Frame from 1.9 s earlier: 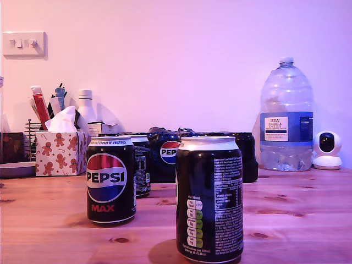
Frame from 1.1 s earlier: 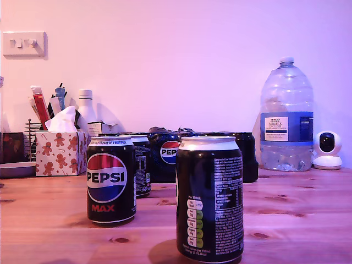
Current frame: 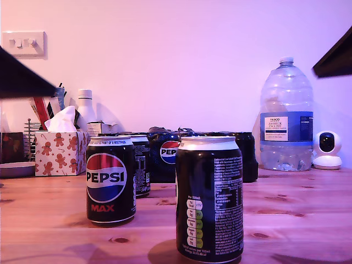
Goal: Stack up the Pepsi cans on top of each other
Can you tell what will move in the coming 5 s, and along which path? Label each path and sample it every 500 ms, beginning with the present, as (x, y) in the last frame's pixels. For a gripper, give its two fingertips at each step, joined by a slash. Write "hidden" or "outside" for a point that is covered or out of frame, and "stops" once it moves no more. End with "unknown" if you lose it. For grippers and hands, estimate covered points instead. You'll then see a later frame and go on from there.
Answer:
left gripper: (56, 91)/(52, 92) (63, 108)/(60, 109) (78, 125)/(74, 126) (87, 137)/(72, 141) (90, 140)/(58, 147) (97, 139)/(62, 148) (98, 139)/(61, 148) (102, 163)/(65, 166) (115, 166)/(77, 167) (137, 175)/(101, 174) (136, 194)/(107, 187)
right gripper: (313, 69)/(317, 76) (306, 79)/(310, 87) (300, 87)/(305, 96) (297, 95)/(303, 104) (299, 101)/(305, 110) (299, 103)/(305, 113) stops

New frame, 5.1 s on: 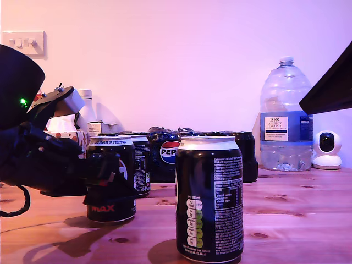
black Pepsi Max can: (111, 181) (114, 175) (116, 147) (121, 102) (139, 62) (167, 44) (196, 48) (205, 61) (208, 68) (211, 72) (207, 74)
left gripper: (136, 196)/(107, 189) (139, 189)/(113, 184) (140, 161)/(113, 159) (146, 119)/(117, 122) (167, 77)/(135, 90) (199, 52)/(162, 73) (228, 60)/(189, 79) (237, 78)/(198, 92) (240, 90)/(200, 99) (244, 98)/(202, 103) (240, 99)/(199, 105)
right gripper: (299, 104)/(305, 113) (304, 110)/(311, 120) (308, 116)/(315, 125) (311, 119)/(318, 129) (311, 120)/(319, 130) (311, 119)/(319, 129) (312, 120)/(320, 130) stops

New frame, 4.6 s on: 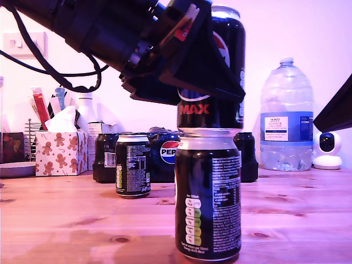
black Pepsi Max can: (211, 72) (206, 74) (201, 77) stops
black Pepsi Max can: (208, 200) (204, 199) (201, 198) stops
left gripper: (244, 98)/(202, 103) (238, 100)/(198, 105) (233, 102)/(194, 107) (231, 103)/(191, 108) (234, 100)/(188, 109) (239, 97)/(184, 110) (240, 97)/(183, 111) (232, 71)/(180, 86) (222, 39)/(176, 56) (213, 7)/(172, 25) (182, 19)/(146, 32)

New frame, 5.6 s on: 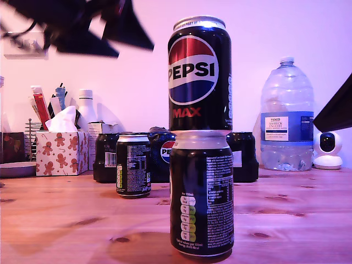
black Pepsi Max can: (133, 166) (133, 166) (133, 166) (133, 166) (133, 166) (133, 166) (133, 166) (134, 166) (136, 165) (139, 144) (137, 96)
left gripper: (153, 47)/(118, 55) (137, 77)/(103, 82) (136, 119)/(99, 121) (135, 156)/(101, 155) (148, 163)/(114, 162) (151, 159)/(120, 159) (152, 158)/(125, 159) (150, 165)/(128, 164) (152, 169)/(131, 168) (156, 149)/(134, 150) (156, 101)/(132, 106)
right gripper: (313, 122)/(321, 131) (313, 122)/(321, 131) (313, 122)/(321, 131) (313, 121)/(320, 131) (312, 120)/(319, 129) (311, 119)/(318, 128) (310, 118)/(317, 127) (310, 117)/(317, 127) (309, 117)/(317, 127) stops

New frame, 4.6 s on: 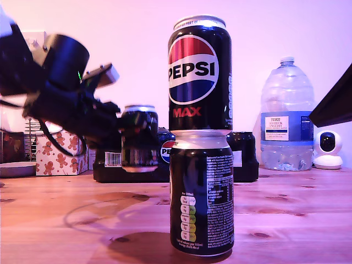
black Pepsi Max can: (140, 139) (137, 85) (136, 30) (164, 3) (184, 0) (189, 0) (194, 0) (195, 0) (196, 0) stops
left gripper: (157, 144)/(134, 146) (155, 91)/(132, 97) (157, 36)/(132, 46) (187, 3)/(157, 4) outside outside (224, 0)/(185, 0) outside outside (227, 0)/(188, 6) (228, 0)/(189, 7)
right gripper: (309, 116)/(316, 125) (308, 115)/(315, 125) (307, 114)/(315, 124) (307, 114)/(315, 124) (307, 114)/(315, 124) (307, 109)/(314, 119) (307, 104)/(314, 114) stops

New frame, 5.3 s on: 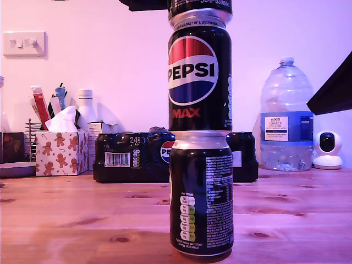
left gripper: (230, 0)/(190, 9) (233, 0)/(186, 11) (236, 0)/(181, 14) outside outside outside outside outside outside outside outside
right gripper: (307, 104)/(314, 114) (306, 104)/(314, 113) (306, 103)/(313, 113) (306, 103)/(313, 113) (306, 103)/(313, 113) (306, 103)/(313, 113) (306, 103)/(313, 113) (306, 103)/(313, 113) (304, 96)/(310, 105) (315, 97)/(320, 104) outside

